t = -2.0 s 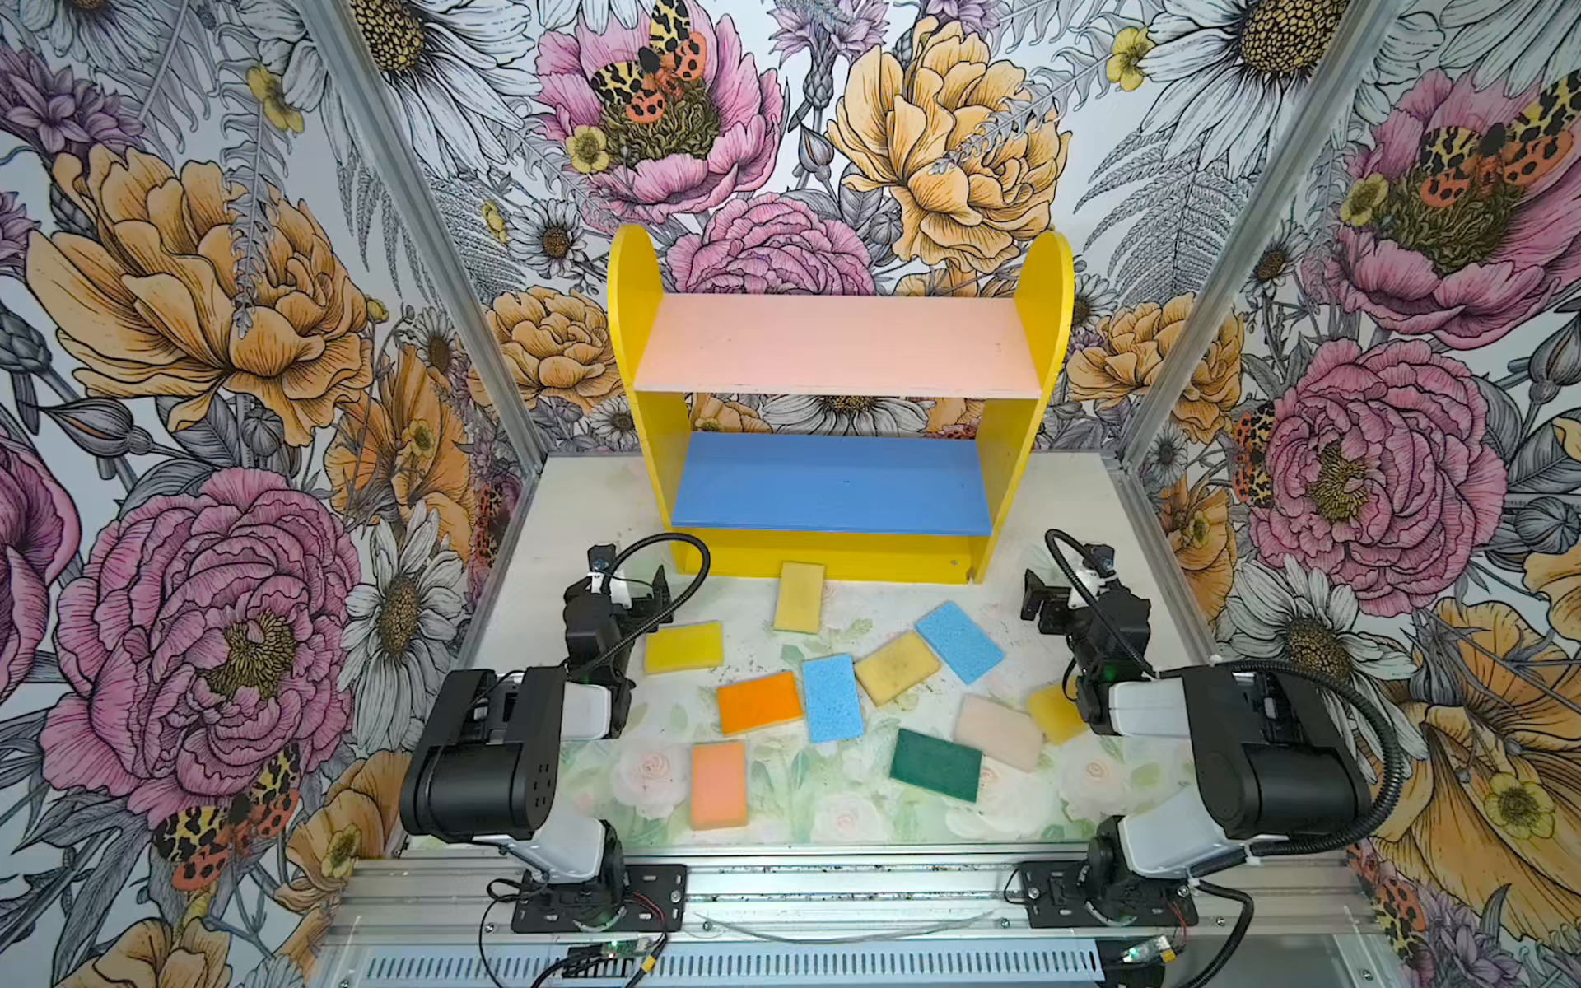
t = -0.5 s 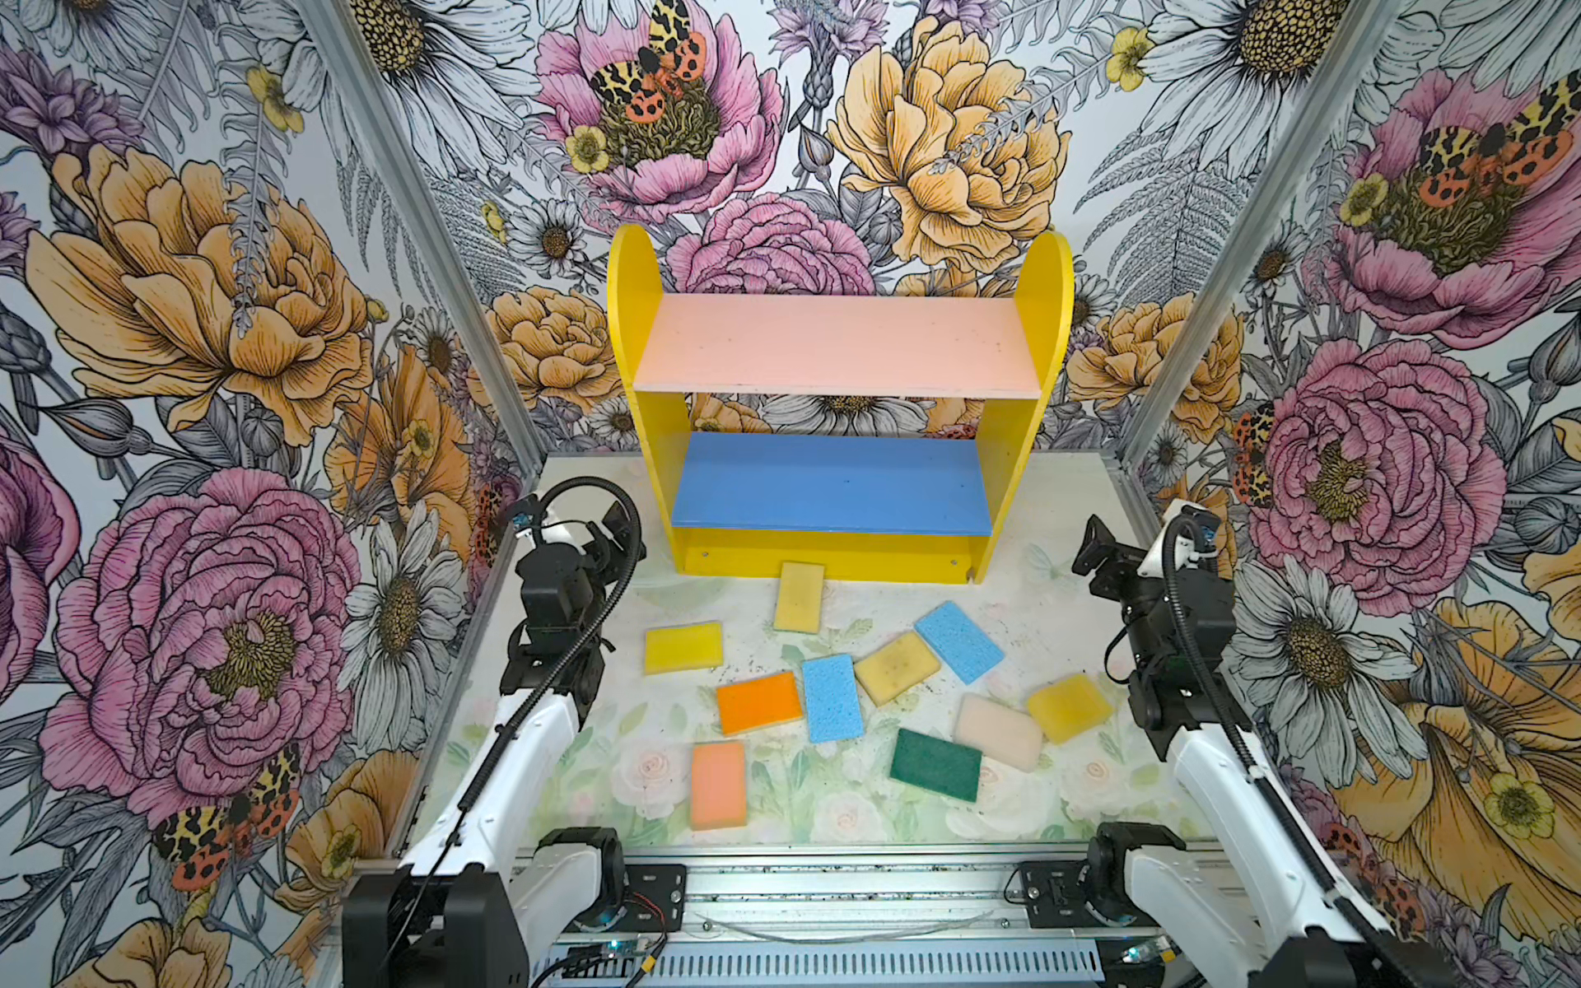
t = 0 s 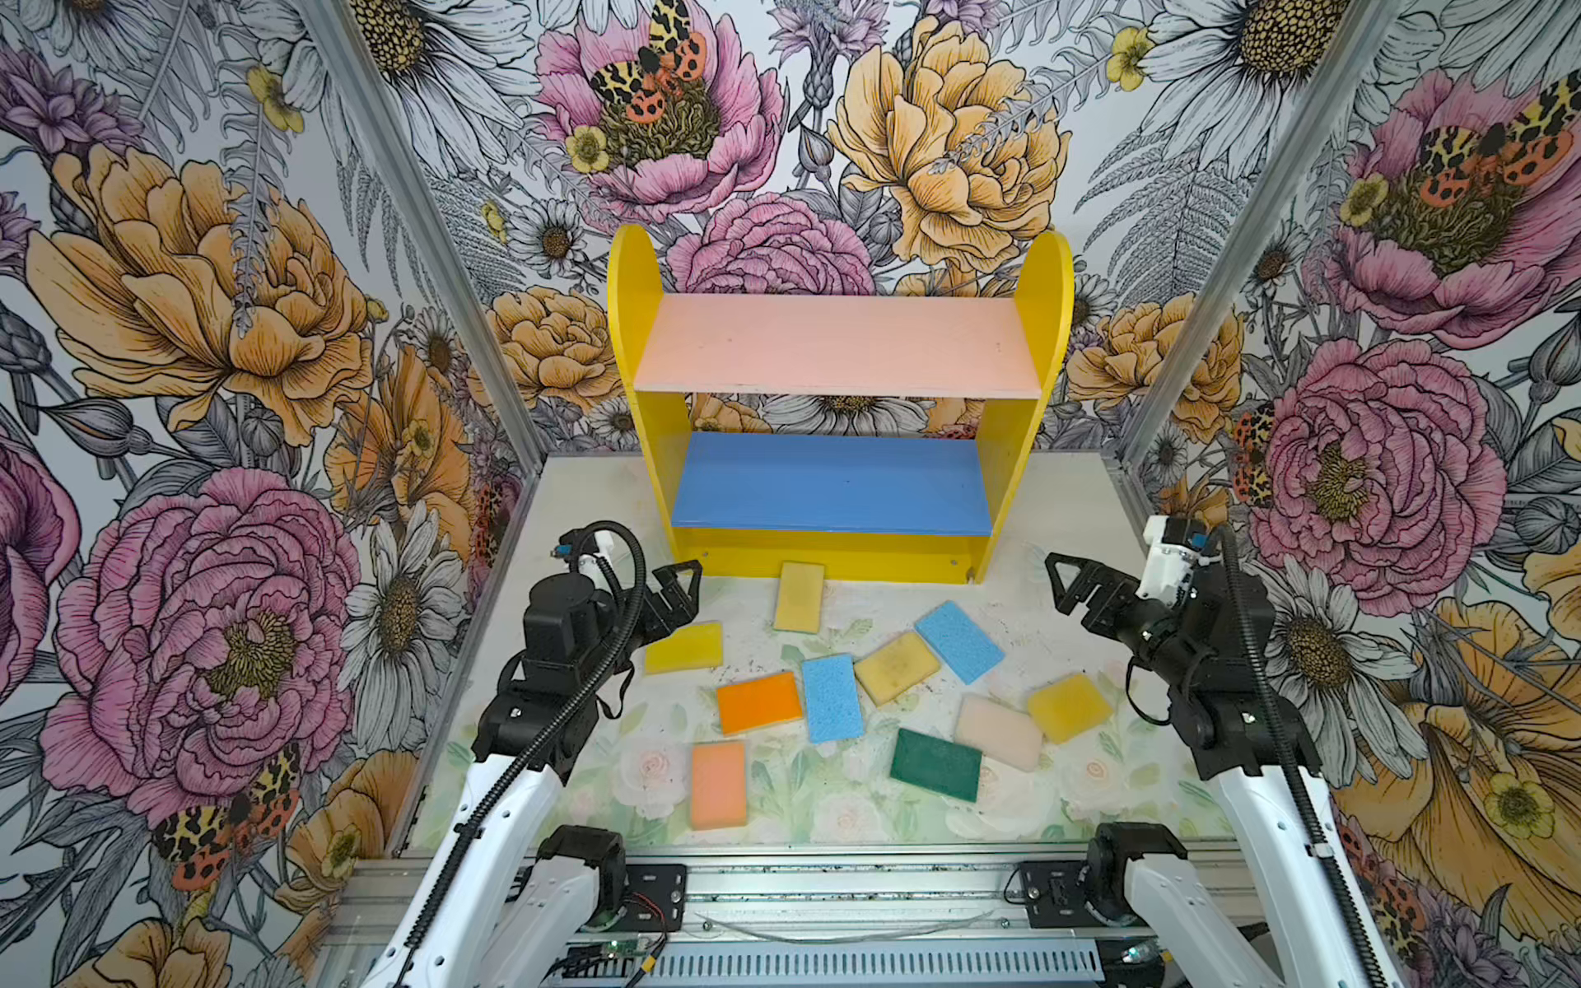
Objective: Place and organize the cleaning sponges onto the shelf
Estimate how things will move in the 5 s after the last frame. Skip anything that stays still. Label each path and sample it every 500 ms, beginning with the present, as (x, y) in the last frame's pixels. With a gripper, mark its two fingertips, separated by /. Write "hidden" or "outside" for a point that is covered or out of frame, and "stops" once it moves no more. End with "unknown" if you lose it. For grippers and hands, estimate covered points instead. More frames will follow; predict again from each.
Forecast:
light blue sponge: (833, 699) (833, 699) (833, 699) (833, 699) (833, 699) (833, 699) (833, 699) (827, 697) (830, 632) (793, 590) (786, 600)
robot's left gripper: (646, 588)/(697, 564) (722, 653)/(774, 639) (755, 680)/(809, 663) (762, 679)/(809, 655) (758, 665)/(802, 640) (753, 672)/(796, 647) (754, 674)/(794, 649) (752, 676)/(790, 651) (747, 657)/(782, 632) (766, 627)/(788, 606) (785, 601)/(785, 600)
robot's right gripper: (1050, 557)/(1103, 577) (996, 608)/(1045, 628) (969, 662)/(1014, 679) (906, 683)/(941, 687) (851, 659)/(878, 660) (835, 696)/(858, 695) (840, 704)/(860, 704) (843, 699)/(846, 699) (850, 640)/(851, 641) (814, 596)/(814, 596) (804, 605)/(811, 606)

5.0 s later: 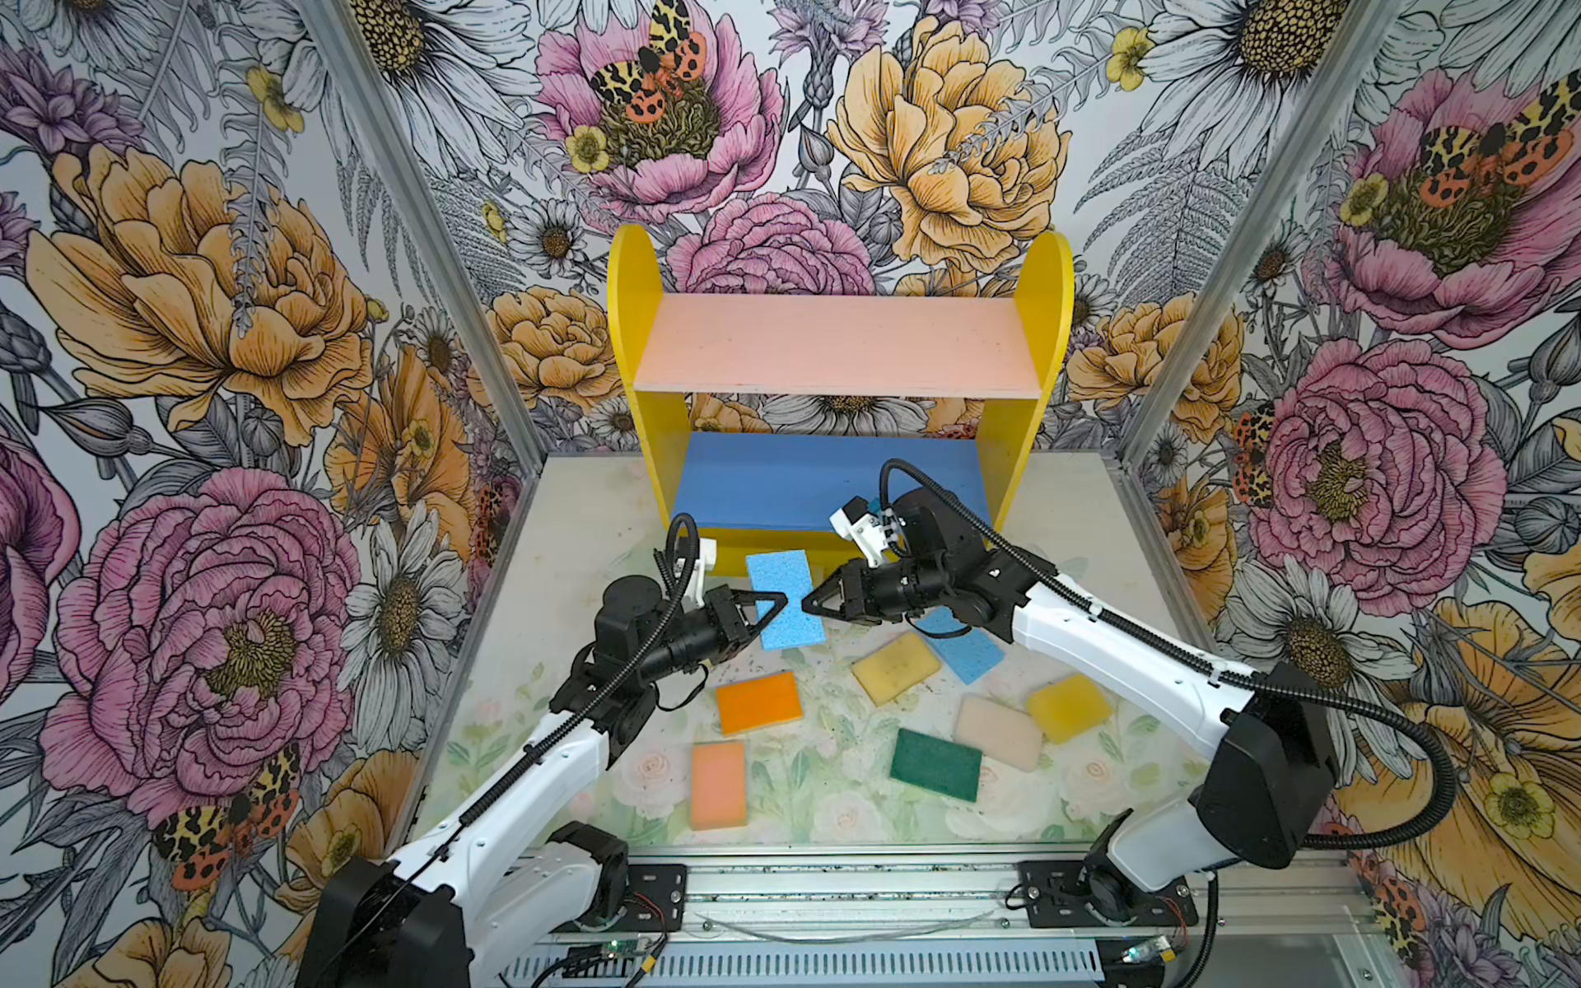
light blue sponge: (786, 600) (766, 590) (763, 590) (763, 590) (763, 590) (748, 492) (714, 358) (701, 331) (701, 351) stops
robot's left gripper: (785, 601)/(785, 600) (767, 592)/(767, 592) (765, 593)/(765, 593) (765, 592)/(765, 592) (764, 592)/(765, 592) (695, 564)/(705, 546) (695, 602)/(714, 581) (700, 614)/(723, 592) (697, 592)/(715, 567) (688, 514)/(704, 492) (789, 352)/(813, 336)
robot's right gripper: (804, 605)/(811, 606) (803, 614)/(827, 618) (796, 615)/(810, 624) (788, 613)/(796, 619) (789, 620)/(789, 621) (775, 526)/(776, 526) (730, 394)/(731, 395) (712, 362)/(713, 363) (707, 352)/(731, 365) (741, 351)/(774, 364) (841, 487)/(876, 489)

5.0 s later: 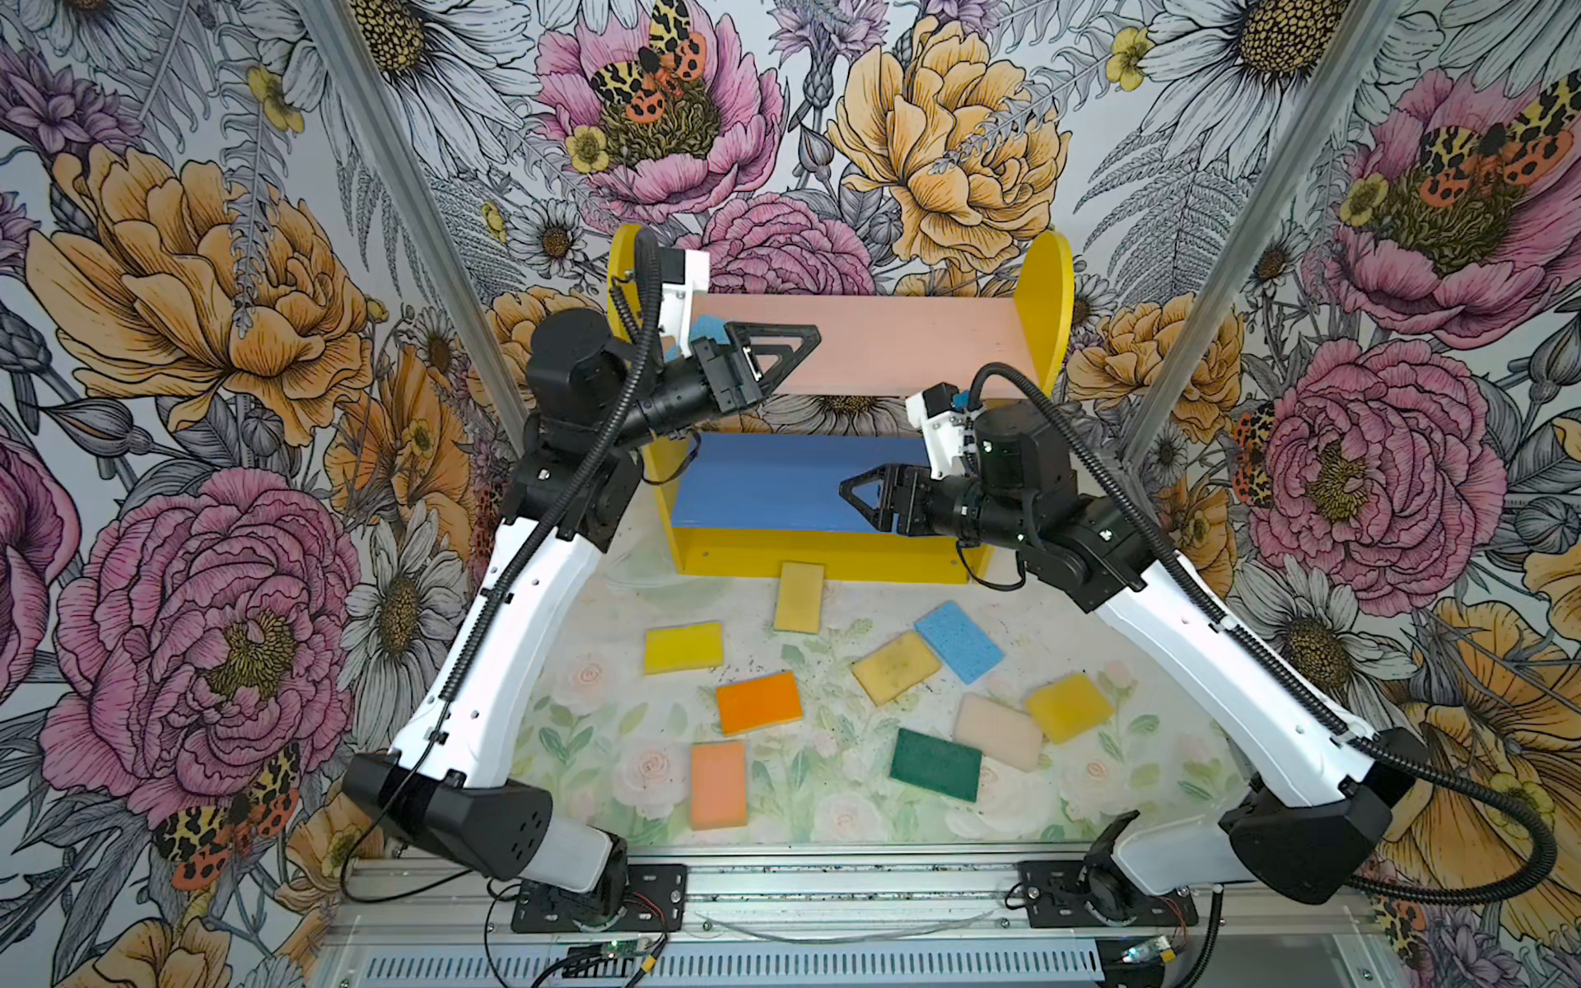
robot's left gripper: (789, 351)/(813, 335) (833, 322)/(862, 300) (797, 317)/(831, 299) (773, 315)/(822, 313) (748, 306)/(801, 303) (757, 292)/(807, 287) (837, 311)/(874, 309) (832, 547)/(873, 565) (777, 660)/(819, 647) (756, 649)/(797, 632) (755, 652)/(795, 634)
robot's right gripper: (841, 488)/(876, 489) (866, 542)/(902, 542) (868, 551)/(904, 552) (863, 551)/(898, 551) (861, 555)/(896, 555) (863, 558)/(897, 560) (908, 583)/(944, 588) (980, 637)/(1015, 658) (978, 653)/(1003, 676) (972, 644)/(974, 646) (979, 633)/(979, 634)

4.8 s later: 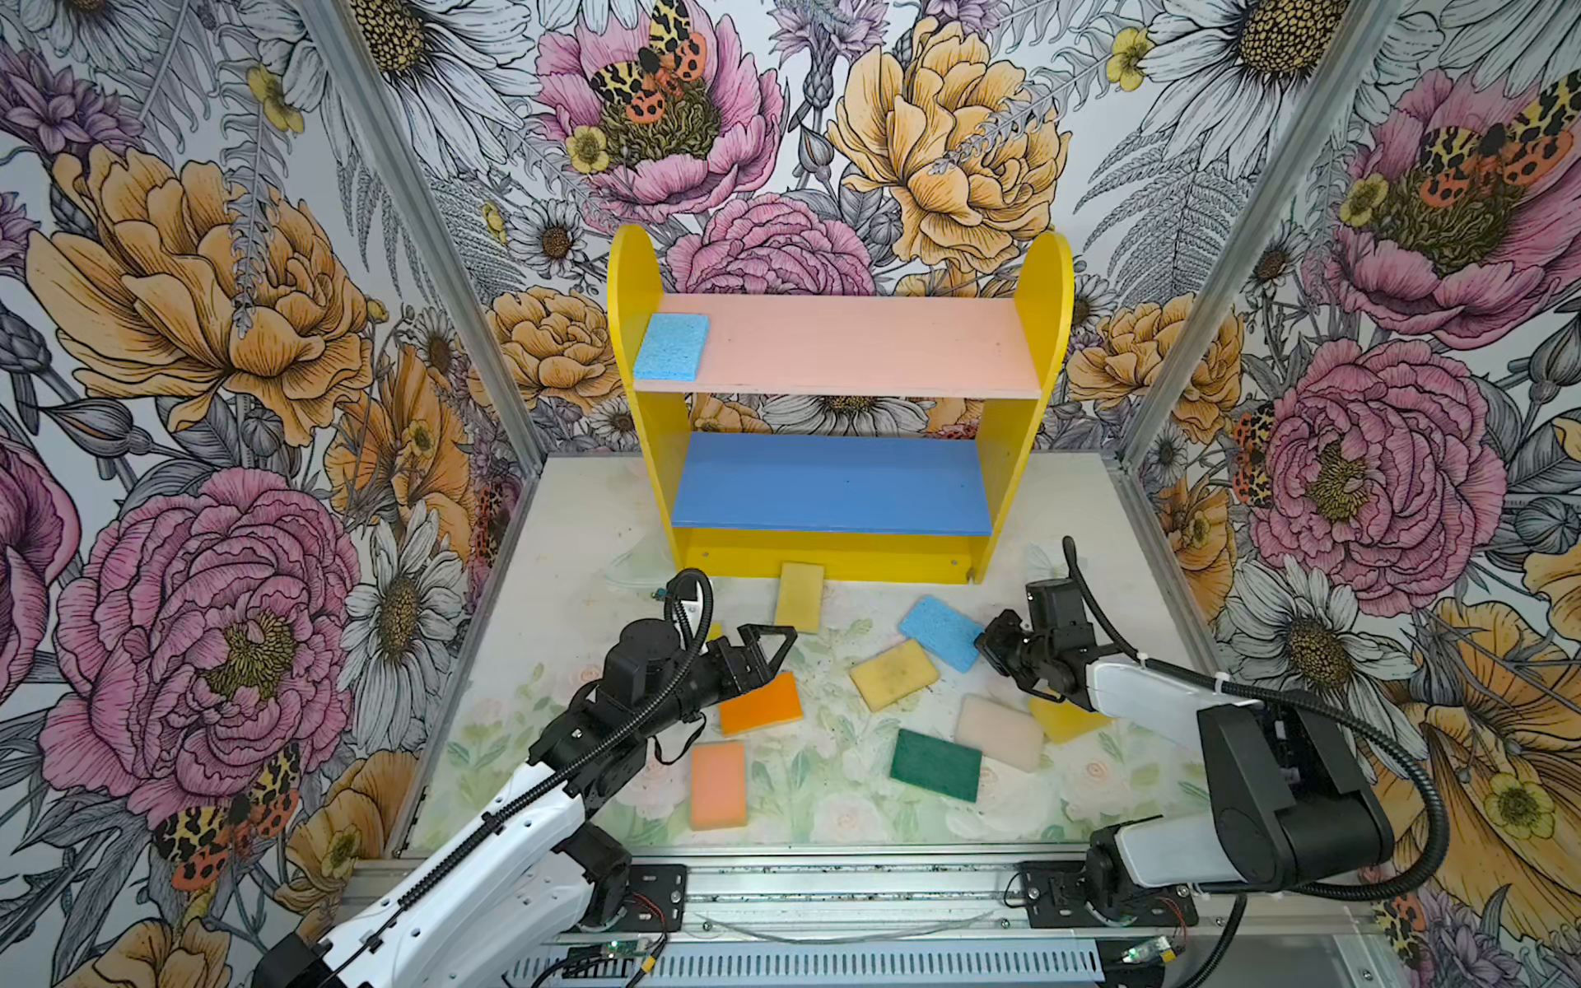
light blue sponge: (944, 632) (935, 618) (908, 611) (866, 618) (839, 624) (827, 627) (823, 627) (822, 627) (821, 627) (820, 627) (835, 566)
robot's left gripper: (752, 650)/(793, 632) (758, 651)/(798, 634) (781, 642)/(817, 627) (804, 648)/(840, 633) (806, 644)/(835, 631) (805, 639)/(825, 629) (810, 637)/(815, 635) (776, 621)/(778, 619) (779, 627)/(780, 626) (802, 629)/(802, 629) (787, 615)/(796, 601)
robot's right gripper: (977, 642)/(978, 642) (973, 630)/(974, 630) (943, 618)/(944, 619) (897, 626)/(898, 627) (870, 626)/(870, 627) (857, 630)/(857, 630) (853, 632)/(854, 633) (849, 619)/(856, 631) (851, 619)/(863, 626) (842, 647)/(847, 647) (851, 617)/(851, 617)

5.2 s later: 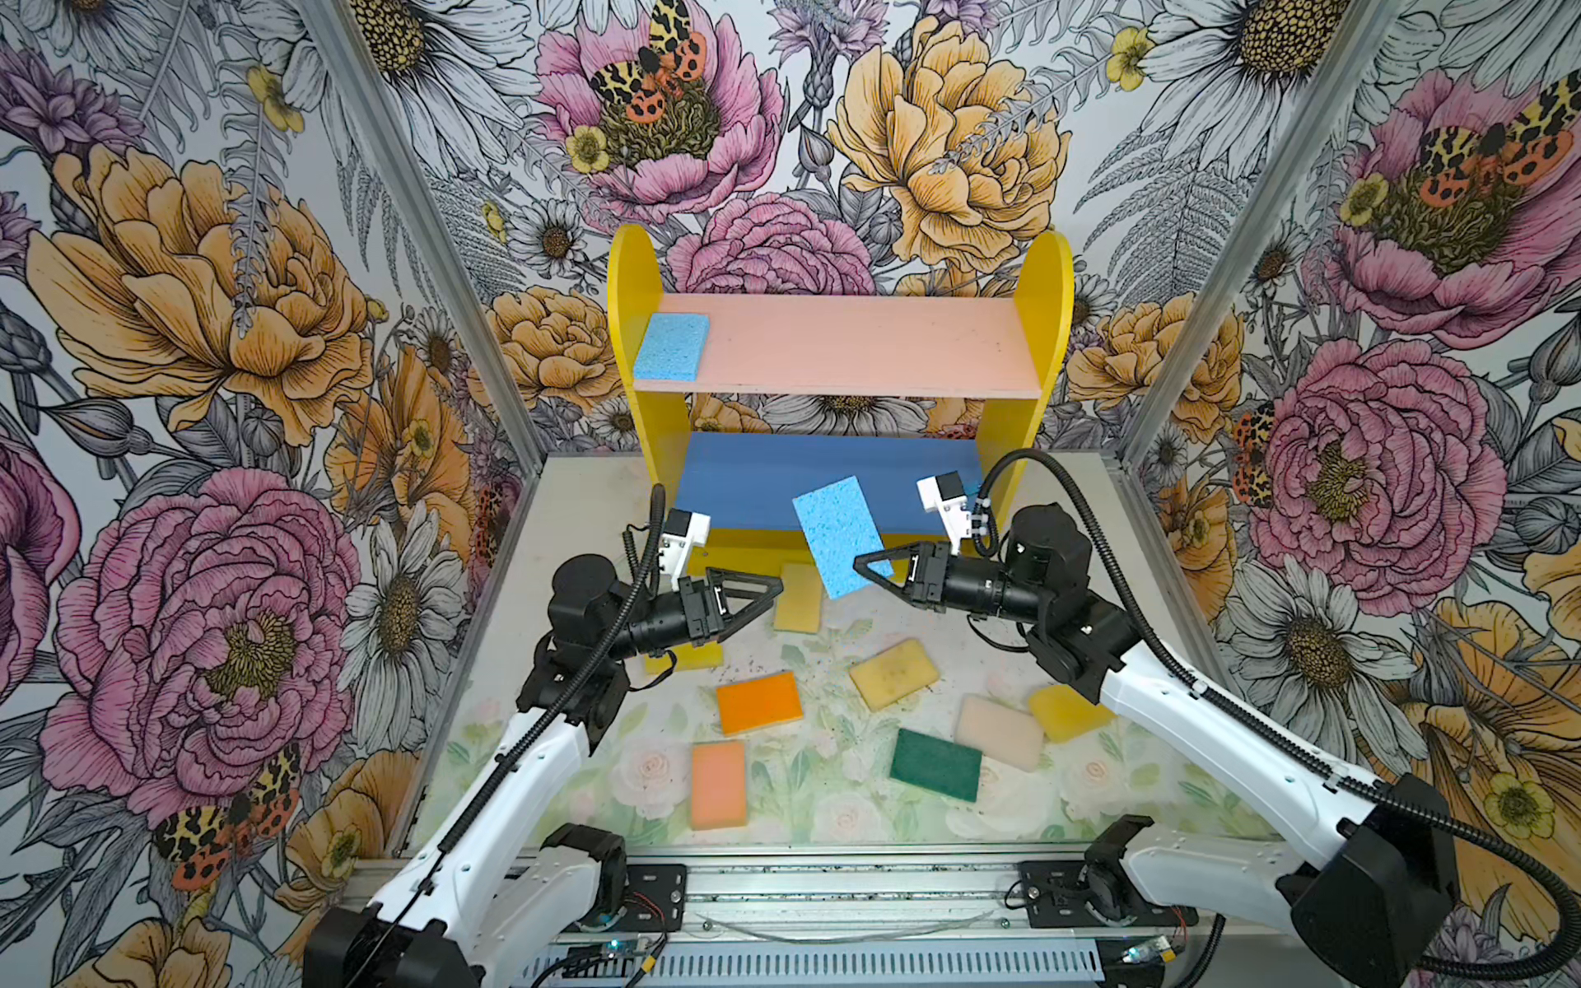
light blue sponge: (842, 536) (795, 410) (746, 326) (741, 328) (736, 343) (752, 343) (771, 343) (790, 353) (793, 360) stops
robot's left gripper: (771, 599)/(780, 585) (718, 553)/(731, 545) (684, 537)/(700, 524) (680, 575)/(703, 565) (683, 587)/(708, 578) (685, 593)/(711, 585) (685, 589)/(711, 580) (685, 585)/(711, 576) (687, 573)/(711, 562) (793, 478)/(825, 472) (924, 342)/(967, 325)
robot's right gripper: (854, 564)/(854, 564) (805, 440)/(805, 440) (746, 353)/(746, 355) (740, 351)/(741, 352) (735, 361)/(738, 364) (731, 336)/(759, 356) (752, 343)/(788, 362) (776, 353)/(829, 364) (787, 347)/(851, 356) (847, 341)/(908, 353) (956, 487)/(1016, 488)

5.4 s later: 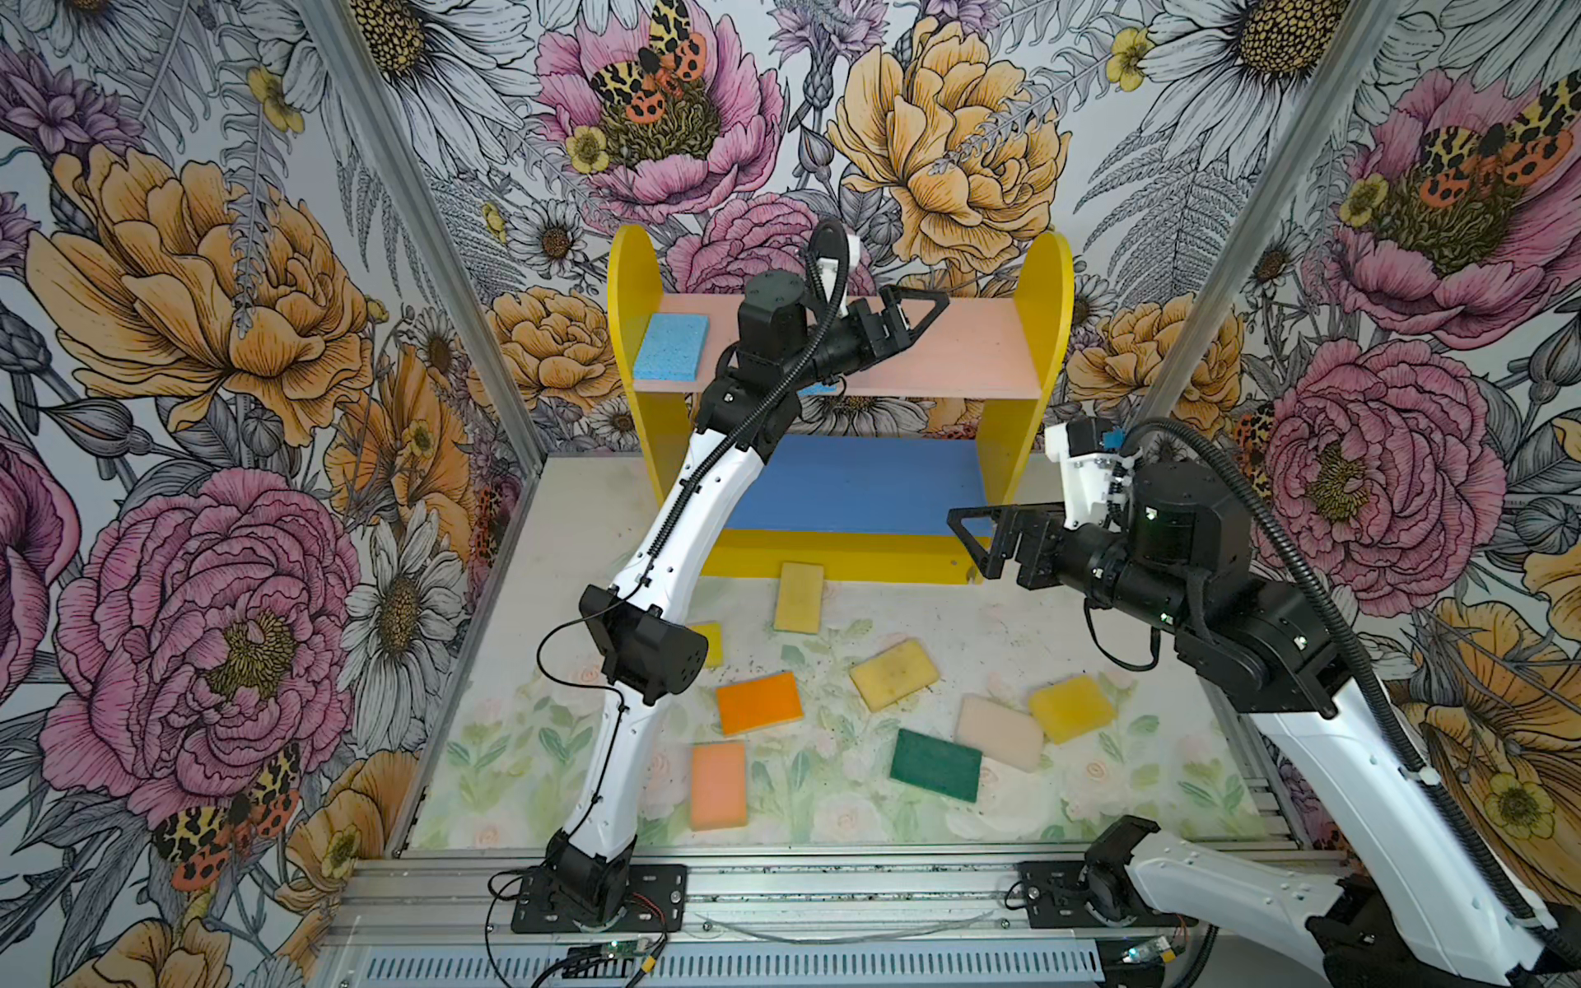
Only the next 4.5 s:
light blue sponge: (805, 361) (764, 357) (732, 352) stops
robot's left gripper: (907, 317)/(944, 295) (861, 314)/(895, 288) (817, 310)/(847, 282) (829, 304)/(853, 274) (843, 282)/(863, 251) (777, 468)/(809, 471) (768, 667)/(820, 656) (755, 690)/(803, 672) (746, 682)/(792, 661) (738, 682)/(782, 658)
robot's right gripper: (952, 514)/(1010, 512) (952, 518)/(1011, 516) (949, 517)/(1007, 517) (951, 518)/(1009, 518) (951, 540)/(1009, 541) (954, 581)/(1012, 588) (919, 677)/(977, 684) (924, 671)/(963, 701) (906, 670)/(934, 696) (903, 677)/(909, 684)

